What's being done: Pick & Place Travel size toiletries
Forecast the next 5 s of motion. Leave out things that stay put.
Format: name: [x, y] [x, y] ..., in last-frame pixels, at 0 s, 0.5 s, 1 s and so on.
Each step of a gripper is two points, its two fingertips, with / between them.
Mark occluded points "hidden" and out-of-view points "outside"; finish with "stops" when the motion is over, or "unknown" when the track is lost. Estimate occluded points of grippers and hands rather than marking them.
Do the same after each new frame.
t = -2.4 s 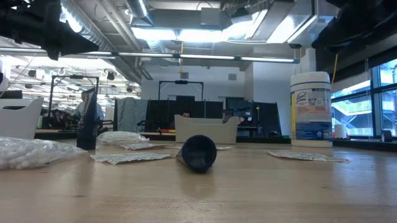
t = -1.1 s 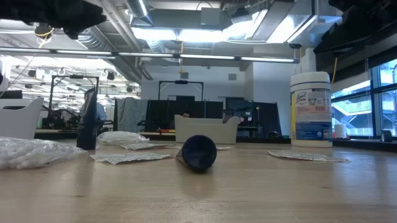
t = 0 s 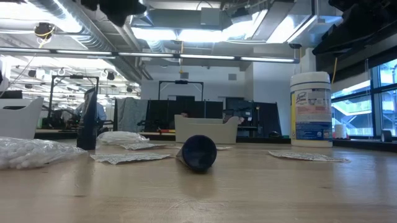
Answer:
robot's left gripper: [145, 11]/[138, 3] [159, 43]/[154, 37] [164, 59]/[157, 51] [160, 88]/[154, 82] [154, 121]/[149, 118] [151, 151]/[147, 151] [164, 136]/[163, 138] [162, 130]/[165, 131] [164, 125]/[167, 129] [175, 138]/[179, 144] [170, 127]/[175, 133]

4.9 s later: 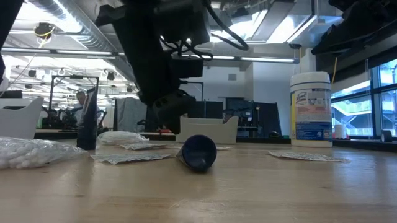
flat white printed packet: [143, 146] [143, 146] [143, 146] [150, 145] [156, 143] [153, 128] [148, 110] [129, 81] [82, 62] [32, 56] [5, 71]
flat white printed packet: [206, 148] [206, 148] [206, 148] [207, 148] [208, 148] [211, 148] [216, 149] stops
robot's left gripper: [172, 125]/[177, 131] [164, 137]/[168, 144] [156, 139]/[160, 146] [156, 144]/[157, 147] [163, 142]/[163, 142] [170, 127]/[170, 127] [164, 106]/[163, 106] [146, 62]/[146, 62] [94, 47]/[94, 48] [46, 44]/[46, 44] [2, 49]/[2, 49]

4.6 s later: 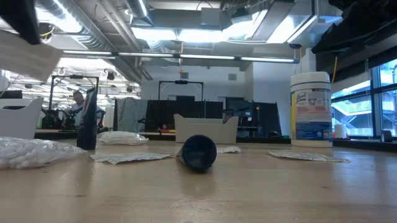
flat white printed packet: [22, 56] [1, 74] [1, 84] hidden hidden hidden hidden hidden hidden hidden hidden
robot's left gripper: [34, 43]/[34, 43] outside outside outside outside [56, 59]/[56, 61] [146, 38]/[148, 39] [170, 32]/[172, 31] [172, 38]/[172, 35] [173, 37]/[173, 35] [132, 50]/[128, 48]

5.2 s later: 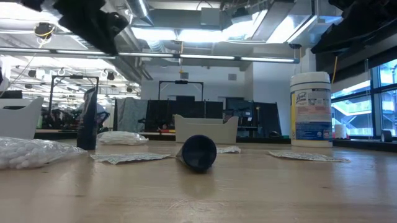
dark blue toiletry tube: [87, 120] [87, 120] [87, 120] [87, 120] [87, 120] [87, 120] [86, 120] [85, 120] [94, 117] [146, 88] [197, 31]
robot's left gripper: [112, 55]/[107, 54] [92, 68]/[83, 67] [98, 85]/[83, 86] [97, 95]/[82, 96] [95, 100]/[84, 101] [94, 100]/[85, 101] [89, 100]/[85, 101] [88, 100]/[86, 101] [90, 100]/[88, 100] [143, 76]/[142, 76] [197, 13]/[197, 13]

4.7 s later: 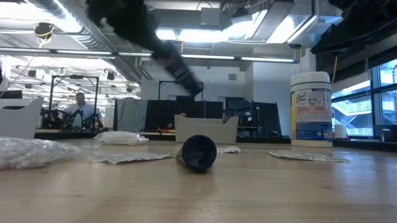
dark blue toiletry tube: [177, 69] [210, 5] [198, 15] [191, 25] [195, 60] [192, 90] [190, 111] [189, 120] [189, 125] stops
robot's left gripper: [172, 54]/[171, 53] outside [192, 12]/[192, 12] [186, 23]/[187, 23] [194, 59]/[194, 60] [194, 83]/[194, 83] [186, 102]/[187, 102] [184, 112]/[184, 112] [182, 115]/[183, 115] [184, 116]/[185, 116] [184, 116]/[187, 116]

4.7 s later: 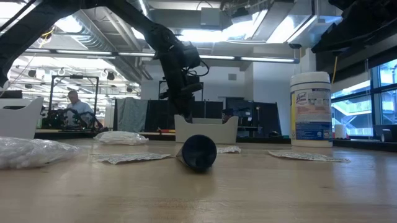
robot's left gripper: [184, 116]/[186, 116] [185, 113]/[187, 113] [177, 102]/[180, 102] [165, 103]/[166, 102] [163, 100]/[164, 99] [169, 93]/[168, 91] [169, 87]/[166, 84] [150, 67]/[146, 63] [138, 46]/[131, 40] [136, 32]/[125, 27] [120, 70]/[106, 67]

